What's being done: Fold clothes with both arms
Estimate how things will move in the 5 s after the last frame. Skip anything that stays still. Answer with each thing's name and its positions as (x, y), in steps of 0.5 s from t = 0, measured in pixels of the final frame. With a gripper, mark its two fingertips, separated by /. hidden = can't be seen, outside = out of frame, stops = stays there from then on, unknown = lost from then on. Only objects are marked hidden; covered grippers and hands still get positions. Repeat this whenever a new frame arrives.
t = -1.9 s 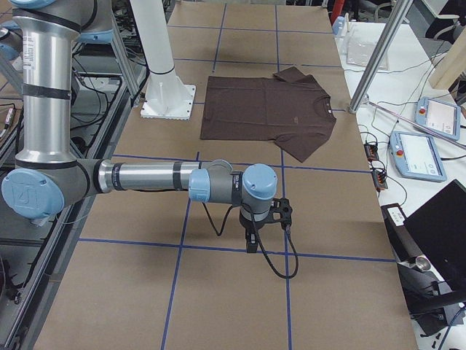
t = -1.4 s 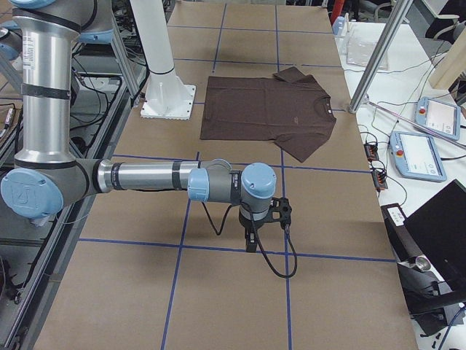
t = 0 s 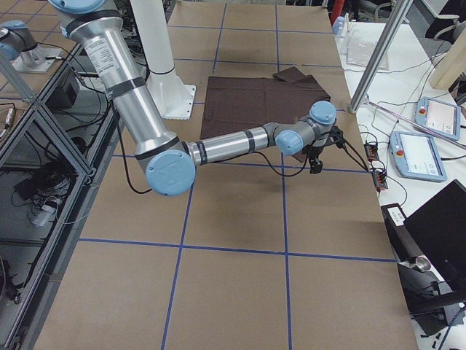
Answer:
robot's right gripper: (304, 150)/(312, 168) (304, 141)/(310, 156) (301, 147)/(307, 162) (300, 151)/(304, 165) (299, 153)/(303, 165) (300, 156)/(302, 163) (302, 156)/(302, 157) (305, 141)/(305, 141) (300, 126)/(300, 126) (295, 122)/(295, 122) (296, 121)/(296, 121)

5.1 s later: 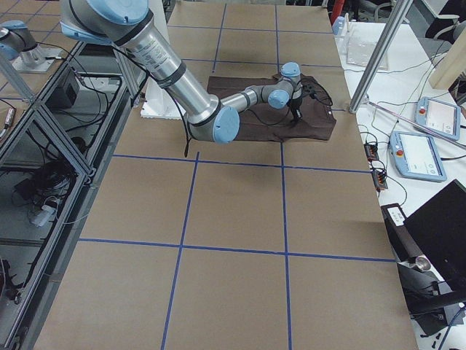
robot's left gripper: outside outside outside (294, 4)/(289, 12) (292, 37)/(292, 44) (297, 57)/(297, 65) (298, 62)/(299, 69) (297, 62)/(297, 69) (294, 64)/(296, 71) stops
robot's right gripper: (296, 120)/(296, 121) (299, 117)/(299, 117) (298, 113)/(301, 118) (296, 107)/(301, 119) (294, 109)/(296, 123) (290, 115)/(292, 130) (288, 114)/(290, 129) stops

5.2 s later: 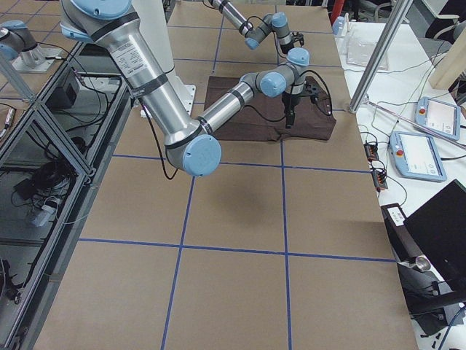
robot's left gripper: (293, 66)/(294, 71) (293, 67)/(293, 69) (292, 68)/(292, 70) (292, 69)/(292, 69) (290, 67)/(290, 67) (297, 86)/(297, 86) (296, 95)/(297, 95) (292, 91)/(295, 96) (275, 73)/(276, 79) (263, 55)/(262, 61) (261, 53)/(261, 60)
robot's right gripper: (286, 114)/(288, 128) (286, 115)/(287, 129) (285, 115)/(287, 129) (286, 116)/(287, 130) (286, 117)/(287, 131) (285, 118)/(287, 132) (284, 119)/(286, 133) (283, 119)/(285, 133) (272, 113)/(271, 128) (233, 114)/(229, 129) (214, 117)/(209, 130)

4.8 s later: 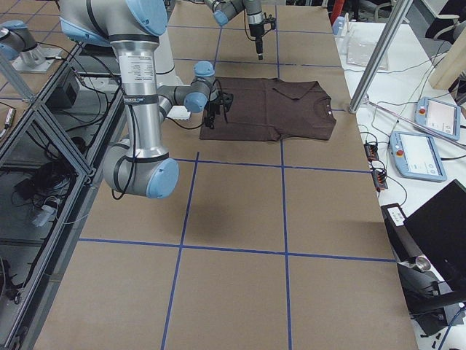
robot's right gripper: (218, 115)/(212, 129) (213, 121)/(207, 134) (210, 126)/(204, 139) (209, 130)/(203, 142) (207, 131)/(203, 140) (204, 137)/(204, 137) (204, 136)/(204, 136) (203, 130)/(203, 130) (206, 131)/(202, 138) (208, 131)/(202, 144) (205, 129)/(199, 141)

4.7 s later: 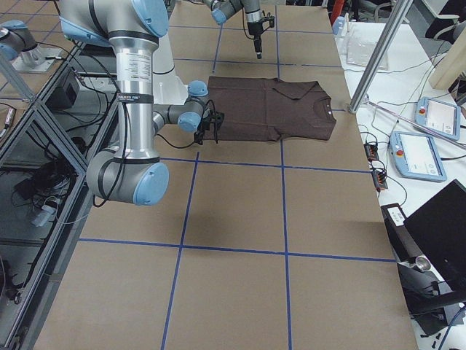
robot's left gripper: (260, 53)/(260, 59) (260, 53)/(260, 59) (260, 53)/(260, 59) (260, 53)/(260, 59) (260, 53)/(259, 59) (260, 53)/(259, 59) (258, 54)/(257, 60) (231, 64)/(233, 70) (210, 70)/(213, 77) stops
robot's right gripper: (207, 130)/(201, 144) (205, 129)/(199, 141) (205, 130)/(198, 142) (203, 133)/(199, 141) (201, 137)/(201, 137) (202, 136)/(202, 136) (204, 130)/(204, 130) (207, 126)/(207, 126) stops

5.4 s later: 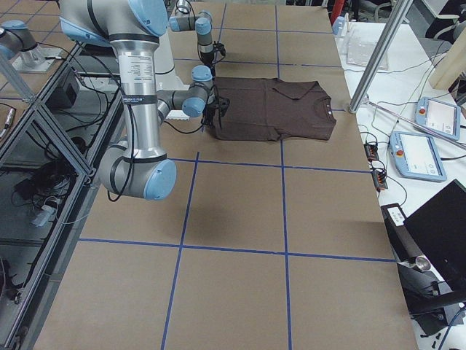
dark brown T-shirt: (268, 109) (268, 109) (268, 109) (268, 109) (267, 108) (259, 106) (254, 106) (254, 107) (259, 108) (266, 109) (271, 109)
robot's left gripper: (209, 73)/(212, 80) (209, 74)/(212, 80) (210, 77)/(212, 79) (211, 78)/(211, 78) (210, 75)/(210, 75) (204, 68)/(204, 68) (192, 63)/(192, 63) (197, 62)/(197, 62) (225, 57)/(225, 57) (248, 59)/(248, 59) (269, 59)/(269, 59)
robot's right gripper: (211, 125)/(211, 125) (211, 125)/(211, 125) (212, 125)/(211, 125) (212, 125)/(212, 125) (208, 121)/(208, 121) (191, 113)/(191, 114) (184, 111)/(183, 111) (193, 110)/(193, 110) (219, 111)/(219, 111) (250, 113)/(249, 113) (272, 118)/(272, 118)

